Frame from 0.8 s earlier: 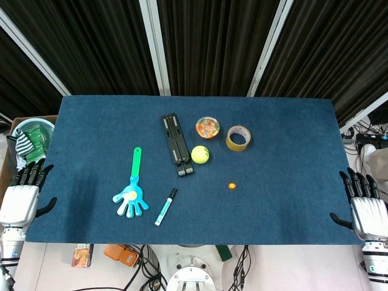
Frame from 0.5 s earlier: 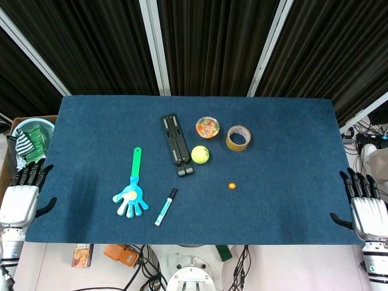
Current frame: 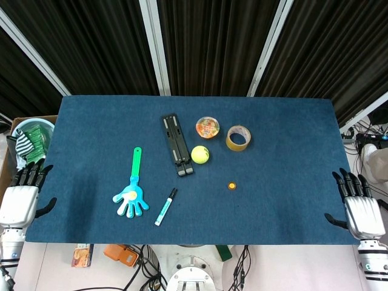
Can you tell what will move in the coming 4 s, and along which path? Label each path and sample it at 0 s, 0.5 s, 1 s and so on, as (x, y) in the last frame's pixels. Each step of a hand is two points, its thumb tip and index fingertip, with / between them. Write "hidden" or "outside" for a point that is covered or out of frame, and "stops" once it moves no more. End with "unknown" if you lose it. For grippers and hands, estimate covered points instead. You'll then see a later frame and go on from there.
small orange cap: (232, 186) (232, 186) (232, 186) (232, 186) (232, 186) (232, 186) (231, 185) (234, 178) (236, 172)
right robot hand: (326, 215)/(333, 173) (292, 202)/(292, 162) (265, 192)/(263, 164) (243, 190)/(238, 167) (235, 190)/(232, 174) (232, 191)/(230, 180) (231, 190)/(230, 181) (233, 183)/(233, 174) (236, 176)/(236, 167)

